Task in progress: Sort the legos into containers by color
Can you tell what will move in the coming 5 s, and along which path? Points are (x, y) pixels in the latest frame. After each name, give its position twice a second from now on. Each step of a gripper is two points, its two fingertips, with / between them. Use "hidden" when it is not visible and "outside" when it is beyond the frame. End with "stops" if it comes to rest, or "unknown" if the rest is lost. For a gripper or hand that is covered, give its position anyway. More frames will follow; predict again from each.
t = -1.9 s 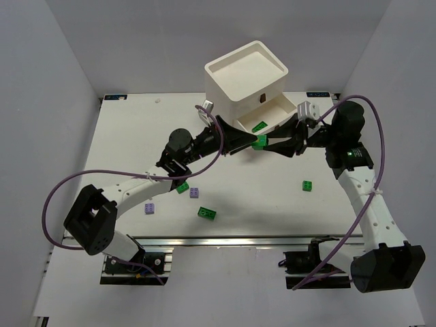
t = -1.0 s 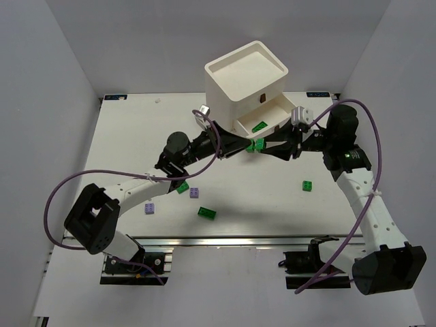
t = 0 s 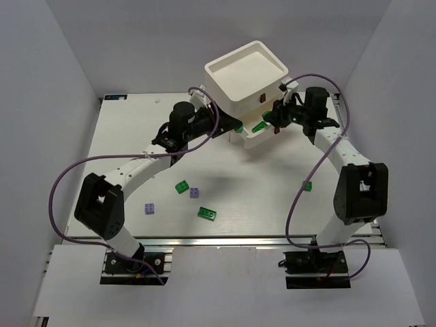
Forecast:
small green lego brick: (238, 128) (247, 118) (259, 115) hidden (253, 122) stops
small green lego brick: (267, 117) (252, 121) (250, 122) hidden hidden (247, 120) stops
small green lego brick: (307, 185) (307, 185) (307, 185) (307, 185) (307, 185) hidden hidden hidden (268, 105) (266, 109) (269, 123)
robot's left gripper: (236, 125)/(241, 123) (246, 116)/(251, 115) (256, 111)/(262, 110) (257, 113)/(270, 112) (245, 125)/(254, 124) (199, 164)/(219, 161) (178, 181)/(200, 178) (170, 188)/(192, 186) (167, 187)/(188, 188) (171, 179)/(192, 181) (173, 182)/(192, 185)
robot's right gripper: (264, 117)/(269, 113) (264, 112)/(271, 107) (292, 116)/(294, 115) (292, 136)/(302, 131) (292, 168)/(303, 155) (302, 194)/(309, 179) (306, 193)/(312, 178) (305, 191)/(307, 184) (281, 132)/(286, 126) (261, 109)/(267, 104) (260, 115)/(271, 107)

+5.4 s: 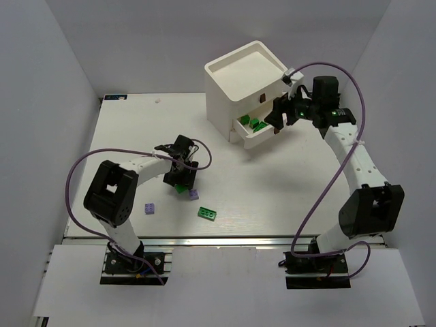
green lego brick: (181, 187) (180, 192) (227, 131) hidden (252, 129) stops
robot's left gripper: (175, 185)/(190, 188) (178, 187)/(187, 189) (227, 123)/(234, 125) (254, 114)/(261, 117) (255, 108)/(270, 114) (216, 111)/(231, 114) (161, 162)/(180, 158) (153, 167)/(172, 161) (149, 171)/(167, 165) (159, 179)/(177, 173) (172, 181)/(189, 177)
robot's right gripper: (264, 119)/(276, 110) (265, 131)/(278, 120) (282, 145)/(282, 145) (286, 150)/(286, 150) (273, 170)/(280, 158) (252, 206)/(248, 190) (223, 223)/(222, 207) (208, 223)/(210, 207) (205, 216)/(206, 209) (214, 185)/(216, 178) (250, 123)/(257, 119)

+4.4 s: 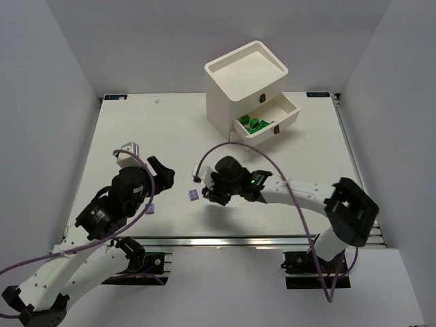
small green lego brick: (254, 123) (254, 123) (254, 123) (253, 122) (253, 122) (250, 120) (241, 118) (234, 117) (233, 117) (229, 115) (226, 110)
small green lego brick: (245, 120) (245, 120) (245, 120) (245, 120) (245, 120) (242, 118) (233, 115) (227, 113) (226, 113) (223, 111) hidden
small green lego brick: (269, 124) (269, 124) (269, 124) (269, 124) (269, 124) (266, 122) (257, 120) (249, 119) (249, 119) hidden hidden
green lego brick: (250, 130) (250, 130) (250, 130) (249, 130) (249, 129) (247, 128) (237, 126) (228, 124) (228, 124) (221, 122) (216, 113)
long green lego brick: hidden hidden (260, 105) (272, 119) (272, 119) (267, 117) (258, 115) (251, 115) (251, 115) (245, 115) hidden
long green lego brick: (261, 126) (261, 126) (261, 126) (260, 125) (260, 125) (257, 124) (247, 121) (239, 121) (238, 121) (234, 119) (230, 112)
white drawer cabinet: (245, 91) (245, 91) (245, 91) (245, 91) (245, 91) (243, 90) (239, 89) (235, 87) stops
white drawer with brown tab: (266, 120) (266, 120) (266, 120) (266, 120) (266, 120) (262, 119) (253, 118) (247, 118) (246, 118) (241, 116) (237, 110)
white drawer with brown tab: (247, 121) (247, 121) (247, 121) (247, 121) (247, 121) (245, 119) (240, 117) (236, 116) stops
robot's left gripper: (155, 176)/(173, 171) (170, 181)/(188, 176) (173, 180)/(190, 176) (173, 180)/(190, 176) (175, 181)/(192, 177) (177, 182)/(193, 178) (180, 181)/(197, 176) stops
robot's right gripper: (210, 199)/(212, 192) (243, 133)/(249, 128) (256, 111)/(267, 107) (273, 109)/(273, 109) (289, 134)/(289, 134) (282, 124)/(282, 124) (269, 127)/(269, 127) (258, 131)/(258, 131) (247, 137)/(247, 137) (238, 130)/(238, 130) (231, 117)/(231, 117)

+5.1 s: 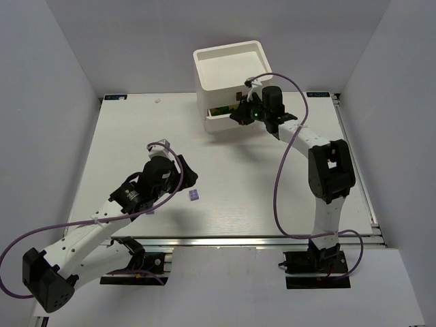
white drawer with brown tab: (237, 109) (237, 109) (237, 109) (237, 109) (236, 107) (234, 102) stops
robot's right gripper: (231, 116)/(231, 116) (233, 115)/(233, 115) (229, 113)/(229, 113) (229, 119)/(229, 119) (231, 119)/(231, 119) (236, 116)/(236, 116) (234, 118)/(234, 118) (234, 134)/(247, 127) (233, 130)/(246, 130) (234, 120)/(245, 122) (237, 121)/(238, 121)

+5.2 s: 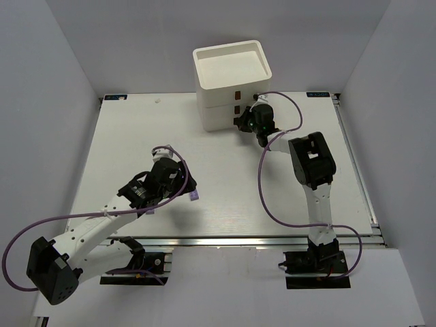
purple lego brick: (149, 208) (149, 208) (149, 208) (149, 208) (149, 208) (150, 207) (153, 199) (175, 174) (211, 140) (232, 128) (235, 130)
white drawer with brown tab: (232, 113) (236, 120) (243, 131) (244, 133) (244, 133) (244, 133) (244, 133) (244, 133) (244, 133) (243, 133) (240, 132)
robot's left gripper: (178, 187)/(195, 183) (177, 186)/(194, 181) (171, 192)/(190, 186) (159, 200)/(180, 191) (146, 212)/(165, 200) (144, 218)/(158, 202) (148, 211)/(154, 204) (168, 174)/(174, 169) (212, 142)/(218, 140) (228, 134)/(237, 130) (230, 134)/(230, 134)
robot's right gripper: (237, 121)/(237, 121) (241, 127)/(241, 127) (252, 141)/(252, 141) (243, 148)/(250, 143) (234, 187)/(231, 175) (230, 189)/(227, 178) (231, 186)/(229, 174) (240, 155)/(240, 155) (263, 137)/(263, 137) (267, 140)/(267, 140) (255, 153)/(255, 153)

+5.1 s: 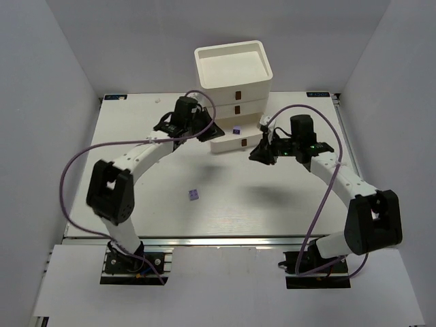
purple lego brick: (193, 195) (193, 195) (193, 195) (195, 191) (198, 186) hidden hidden (229, 136) hidden hidden hidden
white drawer with brown tab: (240, 131) (240, 131) (240, 131) (240, 131) (240, 131) (240, 131) (240, 131) (240, 131) (239, 130) (235, 119) (234, 113)
robot's left gripper: (224, 134)/(224, 134) (168, 163)/(185, 156) (144, 187)/(160, 175) (139, 192)/(155, 180) (142, 193)/(158, 181) (150, 190)/(165, 179) (152, 190)/(167, 178) (153, 190)/(168, 178) (154, 190)/(169, 179) stops
robot's right gripper: (248, 157)/(249, 155) (210, 191)/(204, 172) (198, 200)/(192, 182) (195, 198)/(193, 190) (204, 174)/(204, 166) (234, 131)/(238, 125) (234, 130)/(239, 123) (240, 147)/(240, 147) (241, 143)/(241, 143) (238, 128)/(238, 128) (236, 123)/(236, 123)

